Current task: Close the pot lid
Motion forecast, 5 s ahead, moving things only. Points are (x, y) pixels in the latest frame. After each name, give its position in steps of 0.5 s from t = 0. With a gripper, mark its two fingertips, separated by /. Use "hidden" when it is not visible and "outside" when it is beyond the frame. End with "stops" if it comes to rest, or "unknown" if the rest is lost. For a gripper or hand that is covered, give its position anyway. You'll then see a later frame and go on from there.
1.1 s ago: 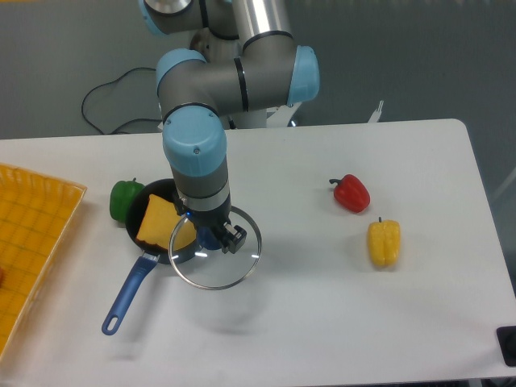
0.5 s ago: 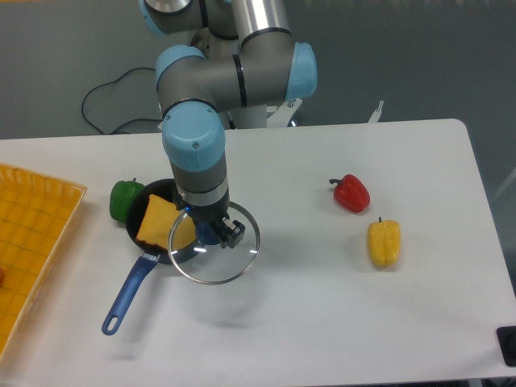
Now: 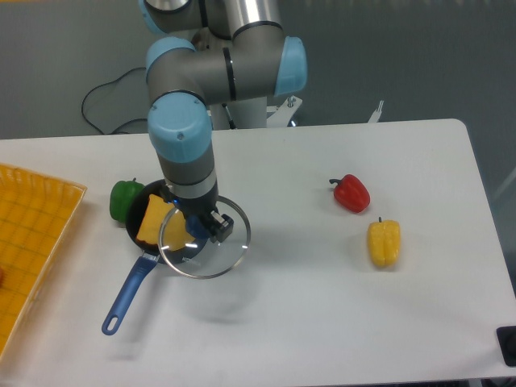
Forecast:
glass pot lid with blue knob: (204, 235) (183, 223) (173, 216) (167, 213) stops
gripper: (213, 236)/(196, 222) (188, 223)/(172, 209) (180, 210)/(165, 196) (171, 212)/(157, 198) stops

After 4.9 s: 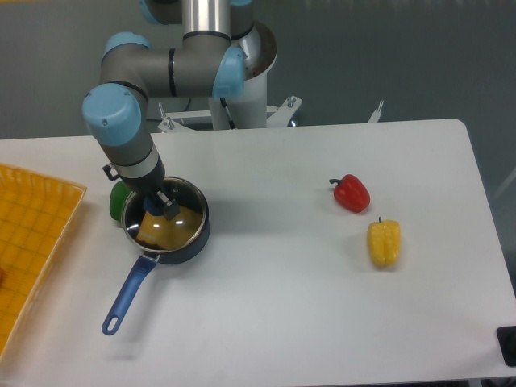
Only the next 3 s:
gripper: (169, 215)/(154, 198) (172, 215)/(157, 199) (173, 217)/(156, 198) (176, 222)/(149, 194) (222, 232)/(196, 199) (310, 217)/(287, 180) (332, 173)/(306, 138)

